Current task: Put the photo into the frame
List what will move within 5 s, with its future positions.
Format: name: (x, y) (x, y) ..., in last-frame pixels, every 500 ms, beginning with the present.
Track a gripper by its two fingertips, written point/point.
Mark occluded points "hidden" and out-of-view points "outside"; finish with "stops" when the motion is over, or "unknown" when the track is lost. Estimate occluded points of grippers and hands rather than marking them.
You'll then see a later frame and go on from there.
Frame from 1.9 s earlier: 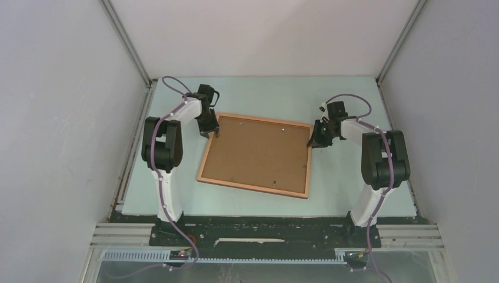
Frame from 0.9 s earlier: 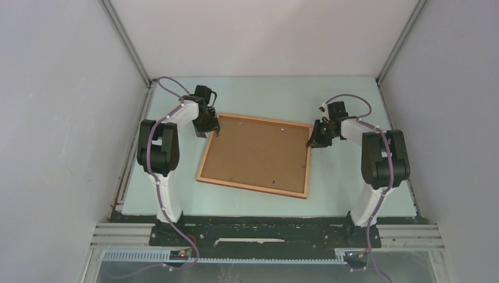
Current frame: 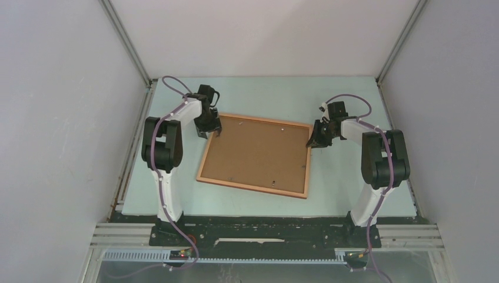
robot's left gripper: (207, 138)/(218, 135) (209, 136)/(213, 134) (210, 135)/(212, 134) (197, 142)/(215, 133) (215, 191)/(227, 175) (220, 186)/(229, 170) (219, 166)/(232, 154) (222, 168)/(232, 161) (223, 168)/(231, 163) stops
robot's right gripper: (308, 146)/(310, 146) (308, 146)/(309, 146) (308, 145)/(309, 146) (308, 145)/(309, 146) (309, 146)/(311, 147) (315, 156)/(317, 157) stops

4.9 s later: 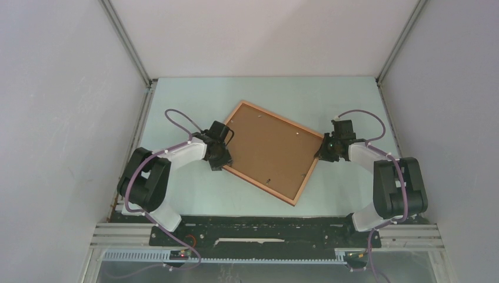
wooden picture frame: (267, 150) (265, 150) (263, 152) (263, 152) (264, 150) (262, 146) stops
robot's left gripper: (223, 168)/(230, 165) (219, 165)/(226, 163) (217, 159)/(236, 154) (220, 179)/(237, 169) (230, 176)/(247, 165) (222, 152)/(240, 144) (221, 160)/(239, 153) (234, 175)/(243, 164) (234, 176)/(241, 166) (234, 177)/(241, 168) (234, 175)/(235, 174)
robot's right gripper: (316, 157)/(318, 157) (314, 158)/(316, 159) (312, 158)/(316, 160) (312, 147)/(326, 150) (305, 133)/(316, 134) (312, 150)/(314, 150) stops

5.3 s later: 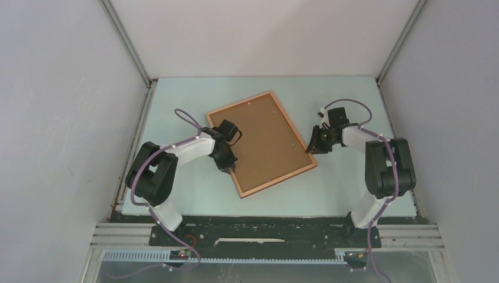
robot's left gripper: (232, 171)/(232, 171) (222, 154)/(234, 150) (220, 153)/(235, 148) (220, 153)/(230, 148) (221, 153)/(229, 149) (221, 153)/(228, 149) stops
robot's right gripper: (307, 152)/(310, 152) (306, 152)/(309, 153) (303, 149)/(315, 151) (297, 141)/(312, 143) (294, 140)/(308, 142) (295, 142)/(306, 143) (300, 142)/(304, 142) (301, 142)/(303, 142) (293, 139)/(306, 139) (285, 119)/(298, 118) (280, 115)/(291, 113)

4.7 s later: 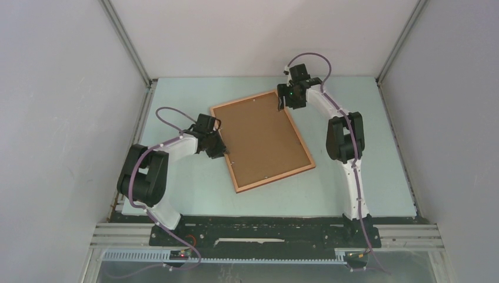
wooden picture frame: (260, 139) (260, 139) (260, 139) (260, 139) (260, 139) (260, 139) (260, 139) (260, 139) (259, 139) (257, 141) (254, 159)
robot's left gripper: (225, 154)/(228, 152) (225, 154)/(228, 153) (225, 154)/(228, 153) (226, 154)/(228, 153) (226, 154)/(228, 153) (224, 156)/(228, 154) (217, 156)/(229, 149) (213, 155)/(225, 147) (214, 153)/(226, 145) (216, 152)/(227, 145) (225, 160)/(235, 154)
robot's right gripper: (281, 109)/(293, 108) (280, 114)/(290, 113) (280, 112)/(289, 111) (283, 109)/(286, 109) (284, 108)/(286, 108) (288, 110)/(304, 110) (281, 156)/(298, 154) (282, 167)/(298, 174) (287, 172)/(296, 180) (290, 170)/(290, 170) (307, 163)/(307, 163)

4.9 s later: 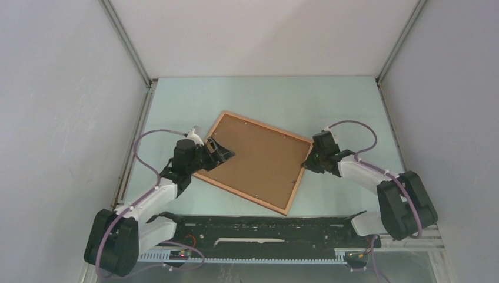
wooden picture frame: (253, 159) (257, 153) (247, 153) (247, 153) (247, 153) (247, 153) (248, 153) (247, 148) (249, 146) (247, 145) (242, 147)
robot's left gripper: (223, 159)/(234, 153) (243, 167)/(257, 172) (262, 168)/(274, 187) (247, 159)/(266, 167) (196, 168)/(210, 153) (196, 180)/(209, 163) (194, 183)/(206, 165) (209, 183)/(217, 166) (224, 171)/(227, 160) (223, 159)/(224, 157) (218, 157)/(219, 156)
robot's right gripper: (305, 166)/(305, 166) (309, 153)/(309, 153) (307, 147)/(307, 147) (287, 164)/(302, 165) (268, 190)/(278, 178) (266, 197)/(270, 188) (266, 195)/(266, 195) (260, 188)/(260, 188) (257, 185)/(257, 185) (251, 185)/(259, 175) (235, 193)/(252, 173)

